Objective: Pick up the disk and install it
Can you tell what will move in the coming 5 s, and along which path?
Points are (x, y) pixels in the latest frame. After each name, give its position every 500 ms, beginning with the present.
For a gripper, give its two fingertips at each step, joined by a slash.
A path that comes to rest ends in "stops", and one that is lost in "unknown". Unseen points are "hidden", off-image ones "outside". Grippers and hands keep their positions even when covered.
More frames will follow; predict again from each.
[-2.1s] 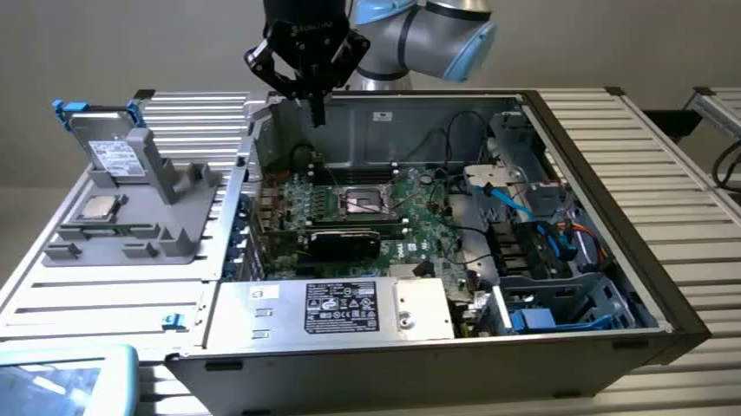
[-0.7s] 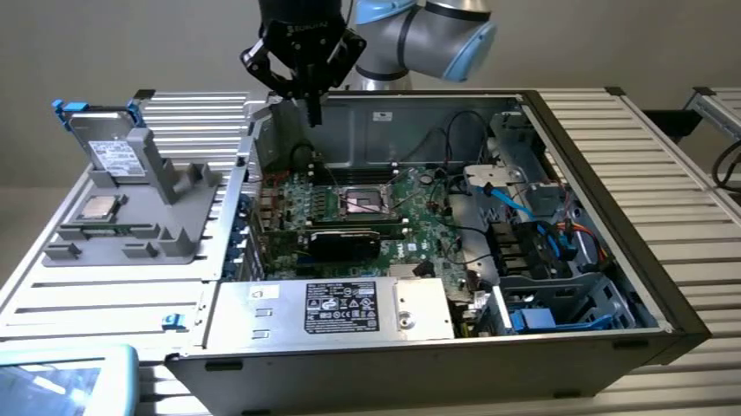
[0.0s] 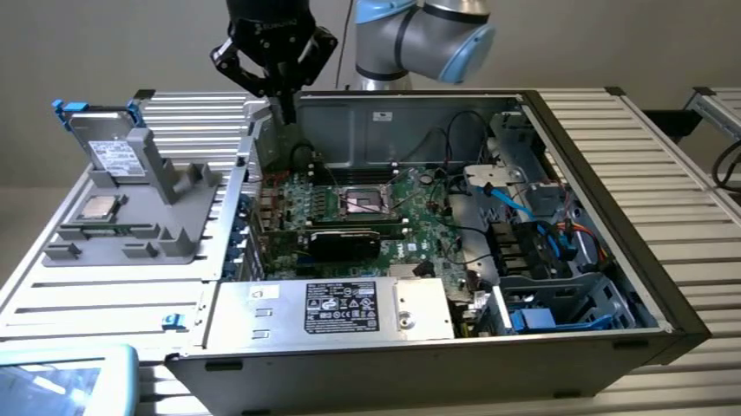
gripper: (290, 121)/(290, 121) (271, 121)/(270, 121) (250, 119)/(249, 119) (230, 120)/(230, 120) (215, 123)/(215, 123) (206, 125)/(206, 125) (207, 125)/(207, 125) (206, 122)/(206, 123) (197, 121)/(197, 121) (189, 117)/(188, 118) (179, 112)/(178, 112)

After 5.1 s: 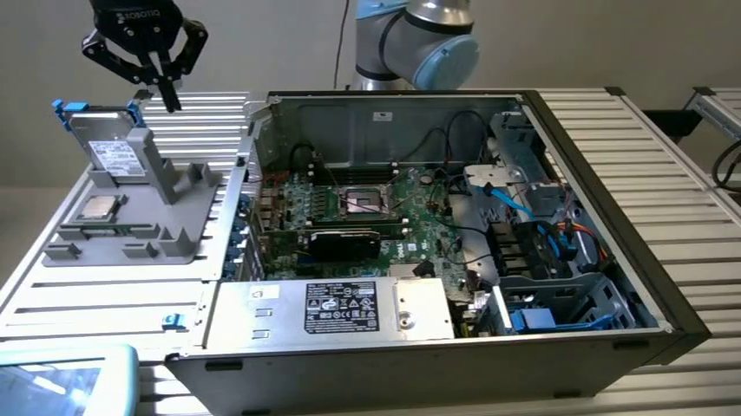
gripper: (177, 111)/(177, 111) (172, 108)/(172, 108) (167, 106)/(166, 106) (159, 105)/(159, 105) (142, 105)/(142, 105) (125, 105)/(124, 105) (108, 105)/(108, 105) (106, 99)/(105, 99) (97, 97)/(97, 97) (88, 95)/(88, 95) (82, 93)/(81, 93)

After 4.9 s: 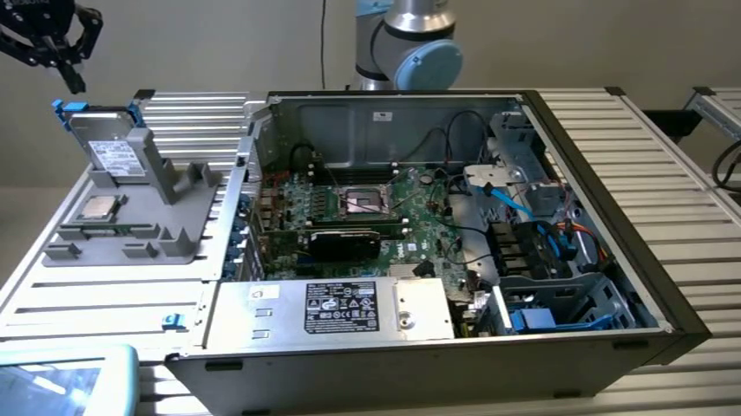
gripper: (82, 94)/(82, 94) (83, 88)/(83, 88) (80, 84)/(79, 84) (67, 83)/(67, 83) (60, 82)/(60, 83) stops

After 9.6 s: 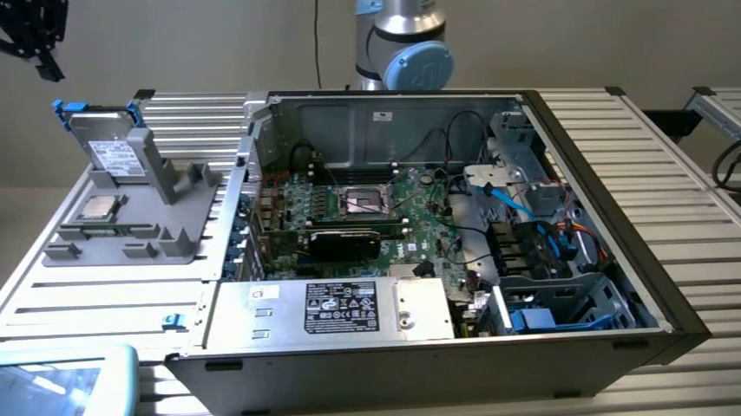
gripper: (58, 83)/(58, 84) (59, 84)/(58, 84) (60, 84)/(60, 84) (62, 84)/(62, 84) (64, 84)/(64, 84) (64, 84)/(64, 84) (64, 84)/(64, 84) (67, 81)/(61, 87) (71, 78)/(56, 91) (76, 80)/(57, 96) (79, 85)/(61, 101)

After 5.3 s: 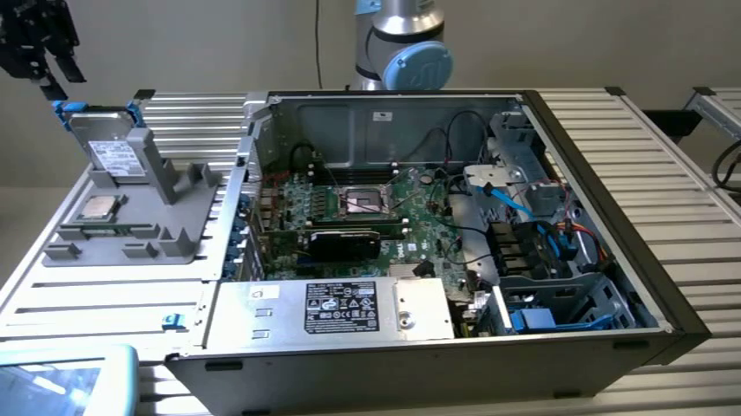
gripper: (80, 87)/(63, 103) (82, 92)/(66, 109) (84, 97)/(69, 113) (88, 102)/(73, 118) (91, 107)/(77, 123) (94, 112)/(80, 129) (97, 117)/(84, 134) (99, 120)/(86, 137) stops

